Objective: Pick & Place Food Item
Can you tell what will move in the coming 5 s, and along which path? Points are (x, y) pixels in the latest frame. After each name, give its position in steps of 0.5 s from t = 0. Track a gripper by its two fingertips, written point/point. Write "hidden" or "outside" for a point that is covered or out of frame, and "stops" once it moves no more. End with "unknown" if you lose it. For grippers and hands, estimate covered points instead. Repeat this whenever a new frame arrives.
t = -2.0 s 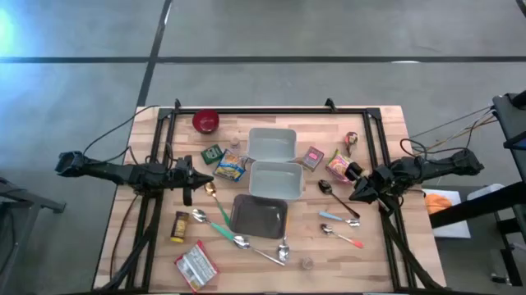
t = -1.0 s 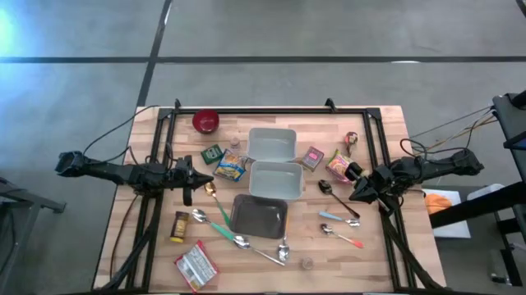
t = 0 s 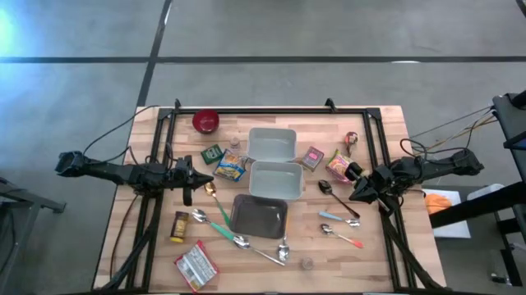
robot's left gripper: (214, 179)/(214, 180) (214, 179)/(214, 180) (214, 179)/(214, 180) (209, 162)/(209, 162) (203, 147)/(203, 147) (203, 145)/(203, 146) (204, 146)/(204, 146) (208, 150)/(208, 151) stops
robot's right gripper: (349, 199)/(349, 199) (349, 199)/(349, 199) (349, 199)/(349, 199) (342, 167)/(342, 167) (350, 160)/(350, 160) (349, 148)/(349, 147) (342, 151)/(342, 151) (329, 157)/(329, 157) (322, 160)/(323, 158) (321, 165)/(324, 157) (330, 183)/(332, 179)

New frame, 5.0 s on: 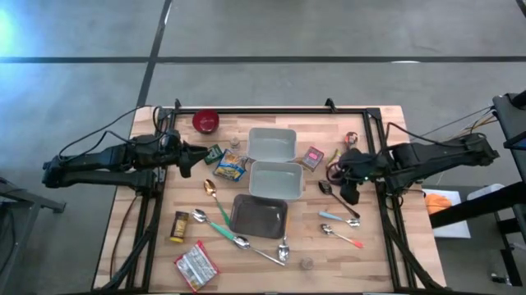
pink snack bag: (344, 168) (344, 168) (344, 168) (344, 168) (344, 167) (344, 167) (343, 167) (343, 167) (343, 169) (338, 173) (321, 161)
robot's right gripper: (330, 183)/(332, 179) (333, 182)/(333, 182) (335, 194)/(336, 191) (340, 195)/(342, 184) (346, 186)/(347, 180) (350, 186)/(351, 180) (347, 187)/(350, 173) (350, 182)/(351, 176) (349, 180)/(349, 180) (346, 181)/(346, 181) (328, 165)/(328, 165)

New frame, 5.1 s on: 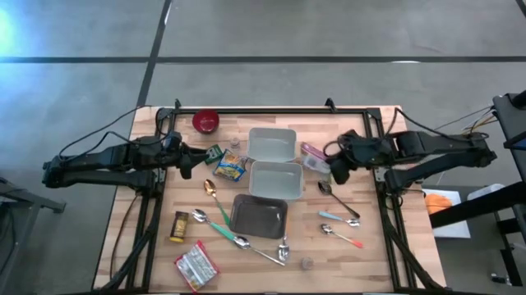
pink snack bag: (317, 159) (291, 136) (272, 131) (265, 133) (260, 136) (259, 138) (258, 140) (257, 142) (257, 145) stops
robot's right gripper: (325, 161)/(325, 161) (295, 141)/(295, 141) (273, 131)/(273, 131) (266, 131)/(266, 131) (261, 132)/(261, 132) (257, 139)/(257, 139) (257, 140)/(257, 140) (256, 141)/(256, 141) (248, 147)/(249, 147) (244, 148)/(252, 146) (273, 138)/(283, 134)

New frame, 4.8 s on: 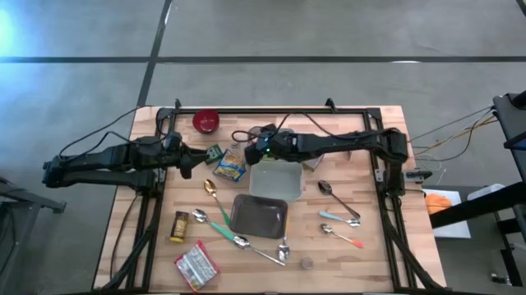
wrapped lollipop: (351, 141) (351, 141) hidden hidden hidden hidden hidden hidden hidden (324, 145) (304, 151)
robot's right gripper: (252, 145)/(262, 141) (308, 138)/(319, 133) (338, 150)/(349, 149) (343, 155)/(354, 153) (344, 149)/(354, 148) (345, 151)/(356, 149) (346, 152)/(349, 152) (343, 157)/(343, 157) (342, 157)/(342, 157) (335, 148)/(335, 148) (304, 151)/(304, 150)

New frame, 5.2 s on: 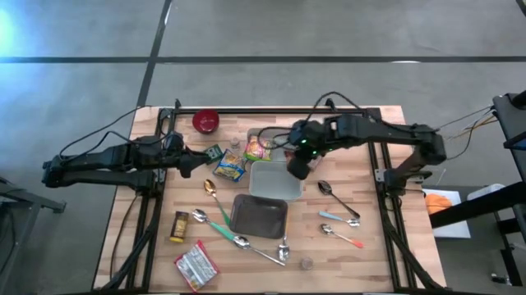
wrapped lollipop: (291, 155) (269, 169) (265, 171) (262, 174) stops
robot's left gripper: (209, 155)/(211, 159) (209, 156)/(211, 159) (209, 156)/(211, 159) (208, 156)/(211, 160) (208, 157)/(211, 160) (208, 157)/(211, 160) (208, 157)/(211, 160) (208, 157)/(211, 160) (209, 161)/(211, 165) (212, 168)/(213, 173) (211, 174)/(211, 181)
robot's right gripper: (293, 155)/(293, 155) (270, 164)/(270, 163) (262, 167)/(262, 167) (258, 168)/(258, 168) (259, 170)/(259, 170) (259, 178)/(260, 173) (258, 177)/(260, 166) (292, 166)/(296, 156) (325, 188)/(332, 182) (332, 205)/(339, 198) (331, 205)/(337, 198)

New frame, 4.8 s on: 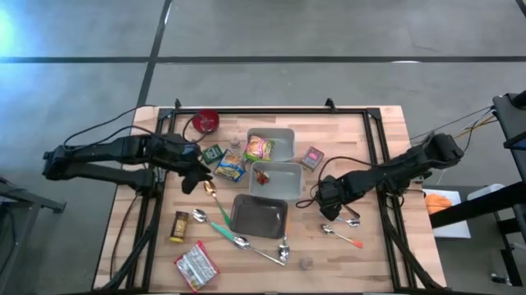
black spoon: (336, 197) (335, 197) (330, 195) (300, 198) (270, 200) (261, 203) (258, 207) (257, 210) (258, 211) stops
robot's left gripper: (211, 172)/(212, 179) (211, 174)/(211, 182) (211, 173)/(211, 180) (210, 172)/(211, 179) (212, 170)/(212, 178) (205, 189)/(204, 196) (200, 189)/(199, 195) (203, 189)/(202, 195) (207, 190)/(206, 197) stops
robot's right gripper: (333, 204)/(339, 197) (333, 202)/(335, 200) (330, 197)/(331, 197) (307, 191)/(307, 191) (269, 195)/(269, 194) (259, 202)/(259, 202) (255, 204)/(255, 204) (258, 209)/(258, 209) (259, 210)/(259, 210) (260, 211)/(260, 211) (256, 216)/(256, 216)

